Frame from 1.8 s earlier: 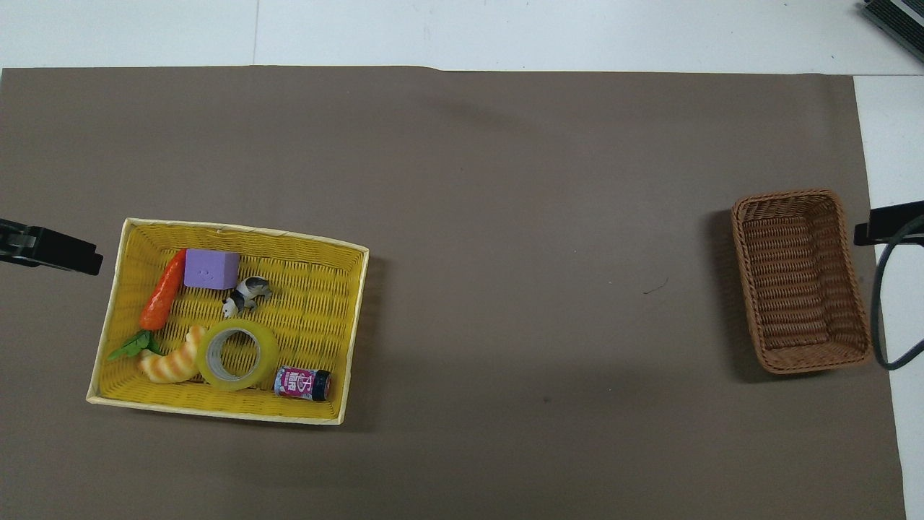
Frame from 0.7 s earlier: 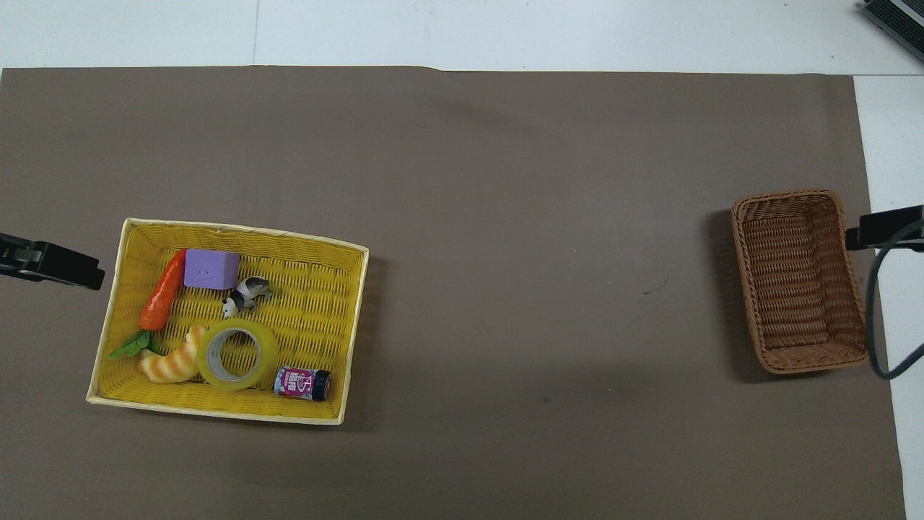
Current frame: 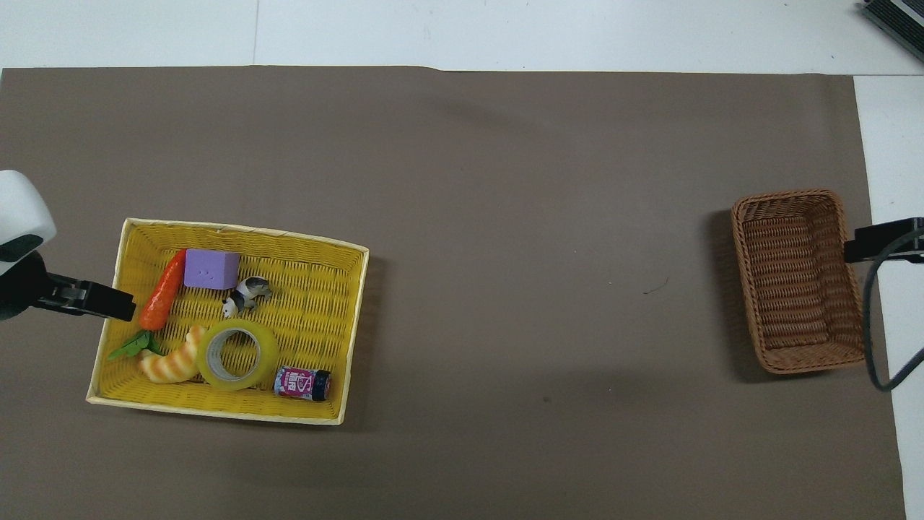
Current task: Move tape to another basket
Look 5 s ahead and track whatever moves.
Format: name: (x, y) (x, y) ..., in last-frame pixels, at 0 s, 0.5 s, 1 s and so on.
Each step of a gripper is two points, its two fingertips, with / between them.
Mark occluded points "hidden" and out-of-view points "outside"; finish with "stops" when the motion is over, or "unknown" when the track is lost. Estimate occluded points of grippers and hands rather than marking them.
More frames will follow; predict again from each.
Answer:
yellow tape roll: (237, 354) (237, 354) (237, 354) (237, 354) (239, 357) (242, 358) (227, 340) (200, 306) (224, 285) (323, 290) (427, 301)
robot's left gripper: (125, 310)/(50, 299) (155, 319)/(87, 309) (187, 334)/(125, 332) (222, 352)/(175, 351) (230, 366)/(196, 365) (225, 359)/(211, 359) (211, 342)/(197, 341) (178, 310)/(163, 310) (184, 282)/(167, 281) (311, 289)/(295, 289) (405, 295)/(389, 296)
robot's right gripper: outside/(854, 251) outside/(852, 258) outside/(851, 259) outside/(851, 260) outside/(851, 262) outside/(851, 264) (921, 271)/(839, 268) (841, 267)/(768, 268) (750, 278)/(686, 284) (704, 275)/(644, 276) (625, 286)/(571, 280)

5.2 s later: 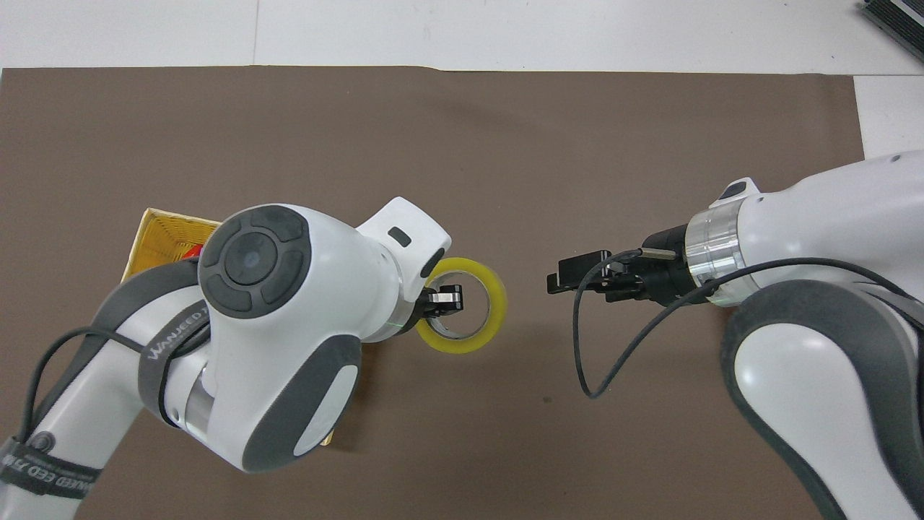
yellow tape roll: (461, 305) (506, 300) (548, 298) (568, 303) (576, 295) (589, 290) (675, 283) (792, 272) (804, 262) (806, 260) (804, 270)
robot's left gripper: (433, 305)/(417, 306) (501, 308)/(485, 311) (519, 301)/(503, 305) (547, 314)/(532, 322) (554, 304)/(535, 318) (561, 271)/(506, 315) (446, 245)/(382, 276) (314, 227)/(249, 229) (196, 223)/(128, 218) (121, 250)/(44, 247) (60, 271)/outside
robot's right gripper: (610, 292)/(559, 284) (597, 298)/(549, 294) (613, 295)/(569, 299) (610, 297)/(570, 301) (591, 298)/(585, 298) (600, 296)/(600, 296) (679, 288)/(679, 288) (795, 276)/(795, 276) (816, 263)/(816, 263) (811, 269)/(811, 269) (805, 275)/(805, 275)

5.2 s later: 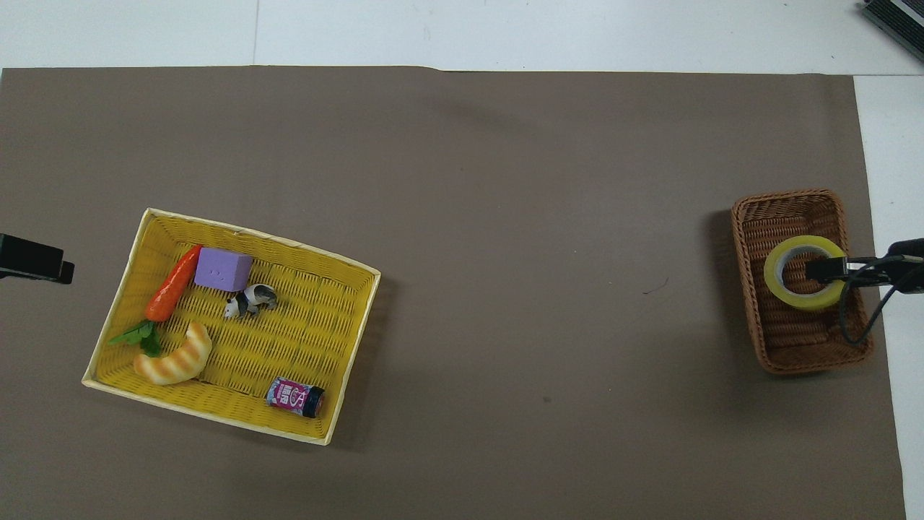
robot's left gripper: (61, 272)/outside (55, 287)/outside (51, 286)/outside (52, 286)/outside (55, 287)/outside (56, 288)/outside (60, 288)/outside (47, 288)/outside stops
robot's right gripper: (809, 278)/(809, 278) (802, 282)/(802, 282) (808, 287)/(790, 284) (826, 288)/(794, 282) (846, 271)/(815, 266) (862, 234)/(826, 236) (852, 222)/(807, 227) (817, 230)/(762, 234) (833, 231)/(767, 236) (885, 229)/(809, 222) (905, 244)/(825, 236)

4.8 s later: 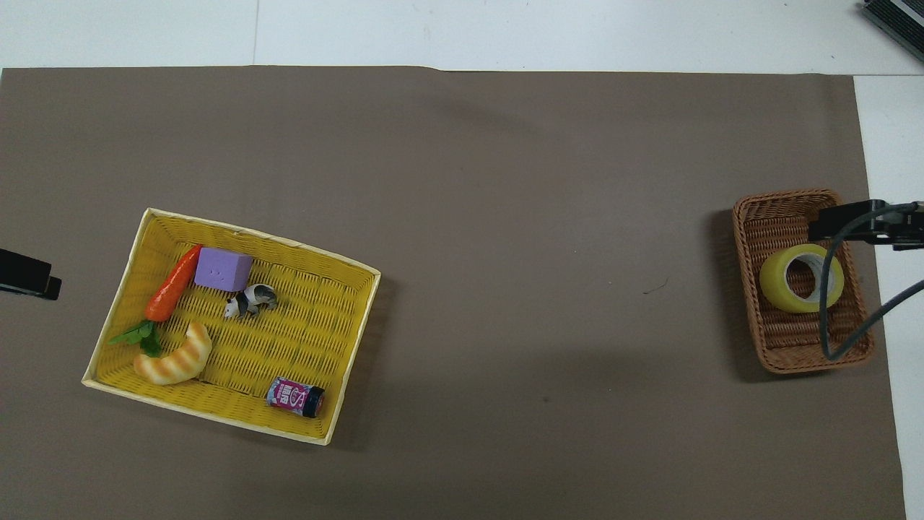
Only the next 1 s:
robot's right gripper: (895, 239)/(817, 231) outside/(843, 251) outside/(856, 271)

